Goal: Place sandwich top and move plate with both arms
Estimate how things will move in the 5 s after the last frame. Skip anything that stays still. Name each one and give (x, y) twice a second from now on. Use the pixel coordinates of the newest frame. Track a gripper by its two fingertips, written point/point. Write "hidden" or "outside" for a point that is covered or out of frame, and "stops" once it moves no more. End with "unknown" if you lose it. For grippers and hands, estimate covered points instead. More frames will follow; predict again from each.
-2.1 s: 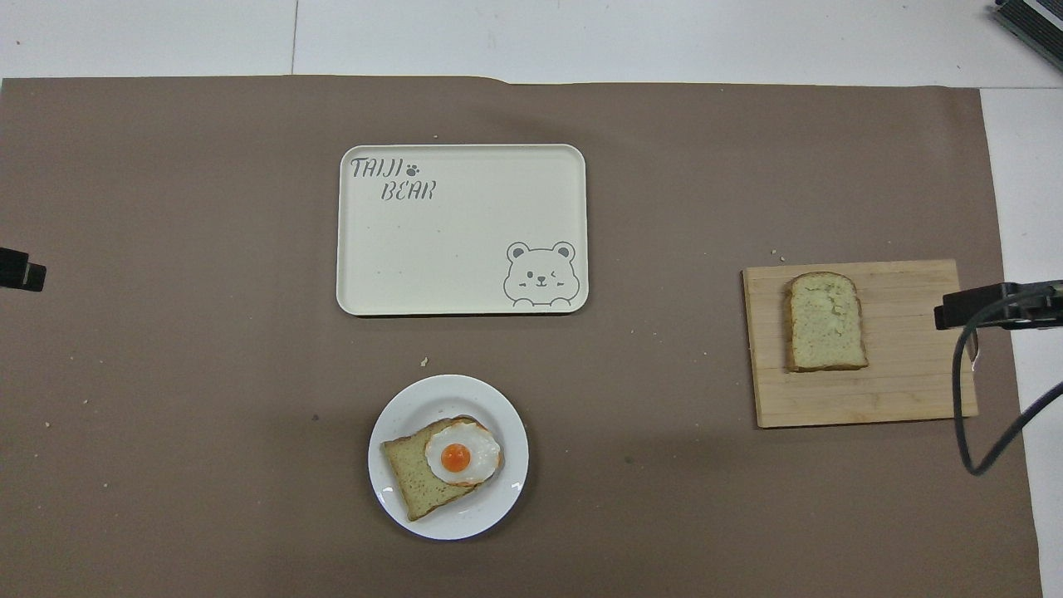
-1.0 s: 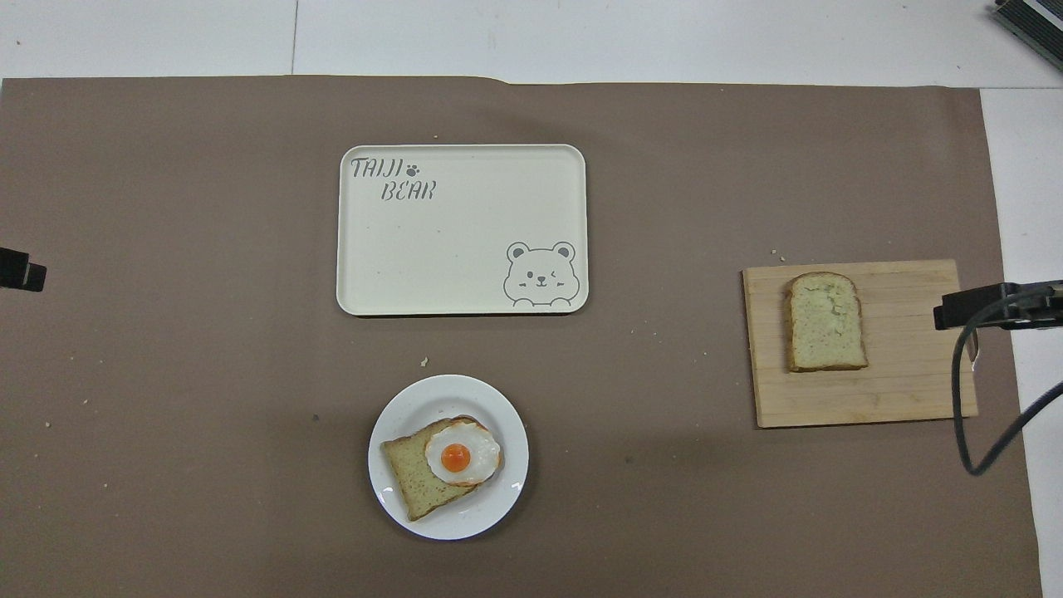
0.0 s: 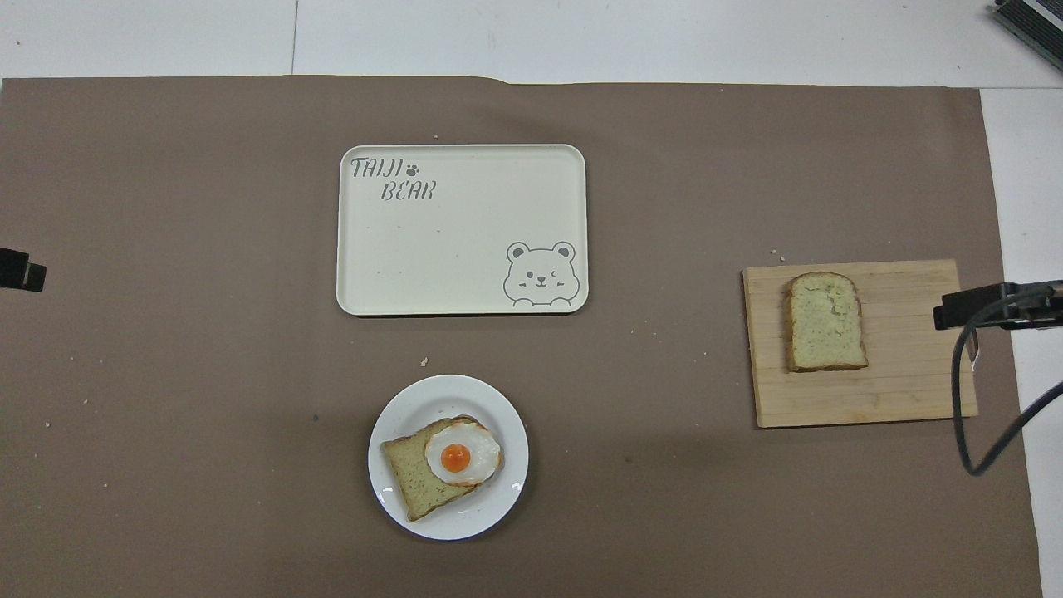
robot's right gripper: (1037, 317)/(943, 318) (1037, 317)/(943, 318) (1037, 317)/(943, 318) (1037, 317)/(943, 318) (1025, 303)/(933, 303) (986, 291)/(901, 294) (936, 257)/(863, 258) (894, 252)/(831, 249) (871, 284)/(816, 279) (866, 296)/(817, 293) (847, 294)/(830, 293)

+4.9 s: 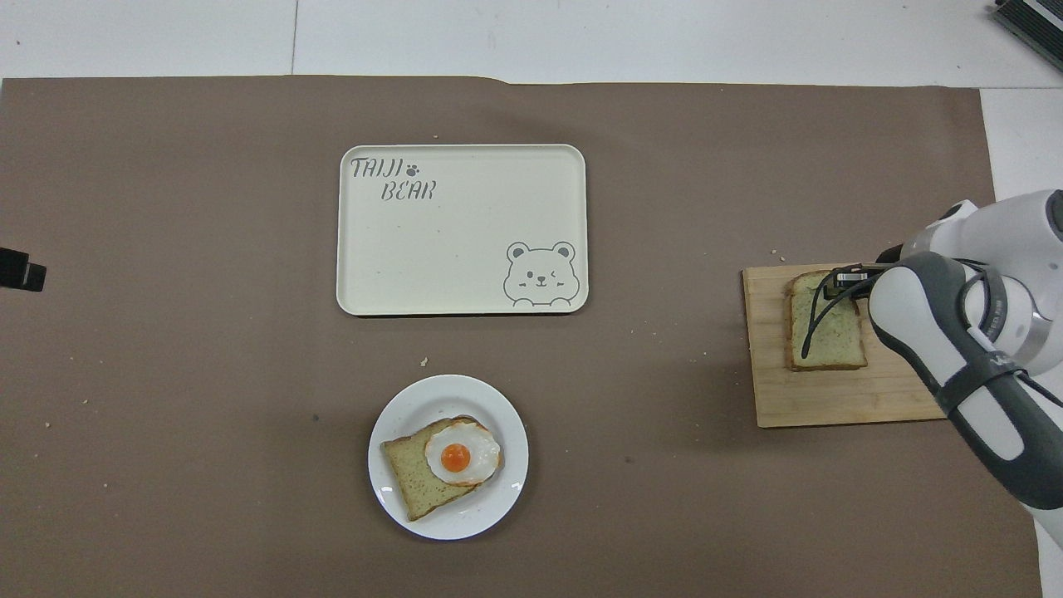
plain bread slice: (826, 321) (826, 319) (823, 313) (801, 329) (729, 351) (609, 362) (489, 383) (441, 412) (438, 429) stops
robot's left gripper: (21, 278)/outside (21, 278)/outside (21, 278)/outside (21, 278)/outside (21, 278)/outside (21, 278)/outside (21, 280)/outside (20, 296)/outside stops
robot's right gripper: (847, 294)/(826, 292) (842, 293)/(836, 292) (844, 280)/(837, 281) (832, 295)/(825, 296) (754, 317)/(748, 318) (632, 328)/(624, 329) (521, 345)/(513, 344) (464, 386)/(456, 385) (466, 399)/(458, 399) (472, 404)/(465, 404) (478, 407)/(468, 406)

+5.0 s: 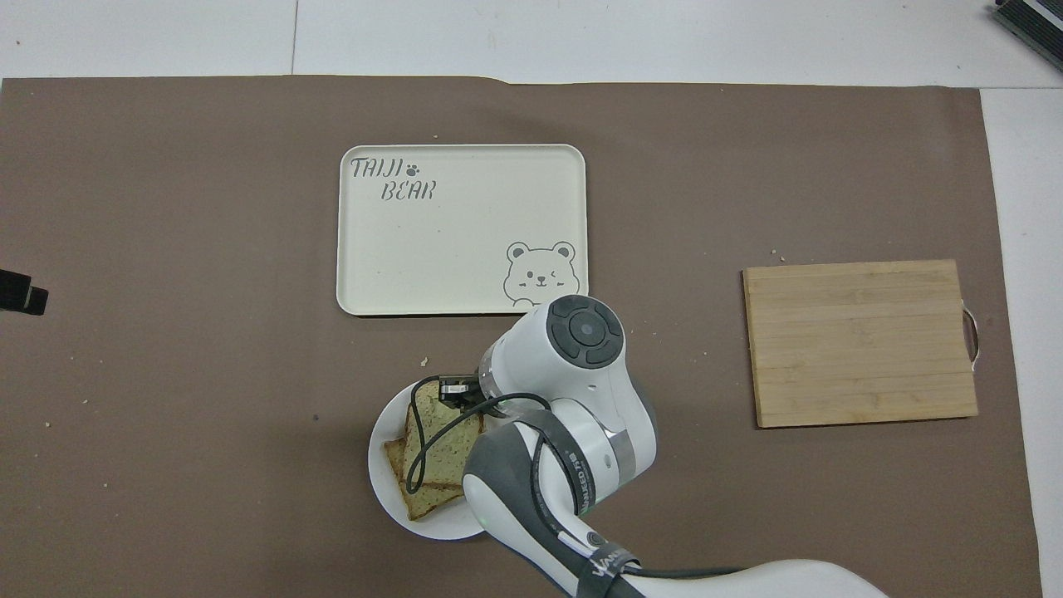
robot's left gripper: (23, 302)/outside (22, 303)/outside (47, 317)/outside (145, 358)/(81, 355) (240, 401)/(197, 403) (292, 441)/(262, 438) (326, 478)/(308, 469) (341, 476)/(328, 471) (374, 472)/(364, 469) (375, 479)/(374, 478) (379, 479)/(378, 479)
robot's right gripper: (479, 407)/(467, 406) (509, 397)/(450, 396) (542, 348)/(479, 342) (636, 308)/(568, 306) (735, 282)/(659, 276) (846, 271)/(761, 254) (962, 275)/(868, 247) outside/(1010, 270) (1054, 297)/(959, 285) (1031, 297)/(939, 286) (1028, 294)/(937, 283)

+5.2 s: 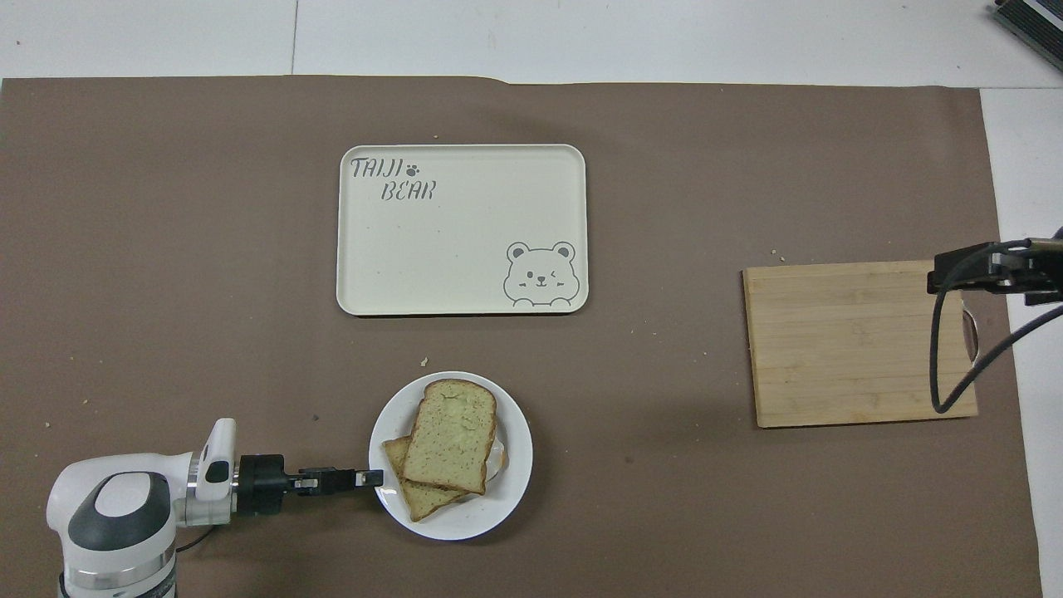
plain bread slice: (450, 437) (420, 371) (408, 260) (439, 180) (460, 189) stops
white round plate: (450, 455) (423, 390) (410, 281) (440, 201) (461, 209) stops
bread slice with fried egg: (443, 465) (415, 401) (403, 293) (434, 216) (454, 224) stops
robot's left gripper: (376, 478)/(375, 478) (349, 422)/(348, 422) (337, 313)/(337, 313) (381, 237)/(380, 238) (404, 247)/(403, 248) (381, 225)/(364, 246) (291, 207)/(241, 214) (135, 234)/(53, 219) (59, 285)/outside (48, 282)/outside (47, 285)/outside
robot's right gripper: (1027, 294)/(935, 283) (1031, 292)/(938, 281) (1046, 307)/(949, 297) stops

